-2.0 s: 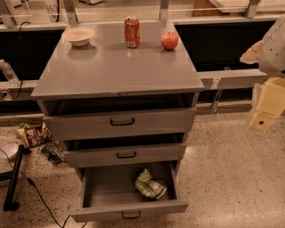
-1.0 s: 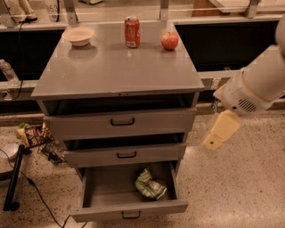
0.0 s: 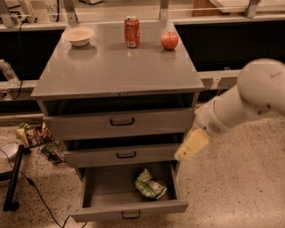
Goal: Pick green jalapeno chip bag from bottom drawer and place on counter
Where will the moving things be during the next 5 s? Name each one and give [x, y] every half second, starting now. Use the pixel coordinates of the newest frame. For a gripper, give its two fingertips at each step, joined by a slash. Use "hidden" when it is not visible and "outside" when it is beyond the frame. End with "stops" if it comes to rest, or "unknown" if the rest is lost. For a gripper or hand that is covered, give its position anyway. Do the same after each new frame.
robot gripper with yellow fingers: [178, 159]/[194, 112] [170, 170]/[185, 128] [163, 182]/[176, 144] [159, 185]/[172, 152] [159, 188]/[173, 158] [162, 193]/[175, 163] [160, 197]/[173, 170] [159, 197]/[173, 170] [154, 196]/[168, 171] [149, 195]/[162, 172] [146, 197]/[158, 175]

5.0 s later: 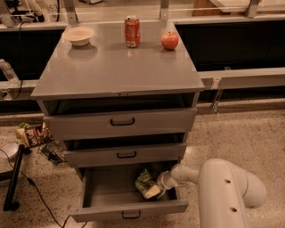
green jalapeno chip bag: [150, 186] [150, 185] [151, 183] [151, 183] [151, 181] [151, 178] [151, 175] [150, 172] [149, 168] [144, 155] [141, 140]
robot gripper with yellow fingers: [146, 197]/[158, 175] [146, 198]/[157, 179] [148, 195]/[155, 183] [149, 194]/[155, 184] [151, 192]/[156, 182] [154, 189]/[158, 178] [157, 187]/[160, 175] [157, 183]/[160, 171] [156, 180]/[159, 168] [154, 168]/[157, 155] [152, 154]/[155, 141]

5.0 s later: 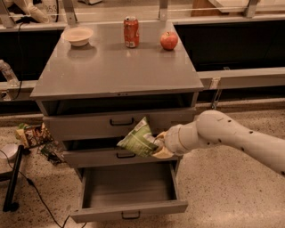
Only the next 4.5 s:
green jalapeno chip bag: [141, 140] [139, 128] [137, 115] [144, 83] [151, 51] [142, 41] [134, 39] [135, 47] [137, 56] [138, 61]
robot gripper with yellow fingers: [152, 154]/[155, 141] [152, 143]/[154, 128] [152, 131]/[154, 115] [158, 103]/[163, 83] [164, 74]/[171, 51] [153, 60]/[160, 38] [143, 55]/[150, 37] [145, 61]/[153, 36] [146, 66]/[155, 35] [147, 70]/[157, 35]

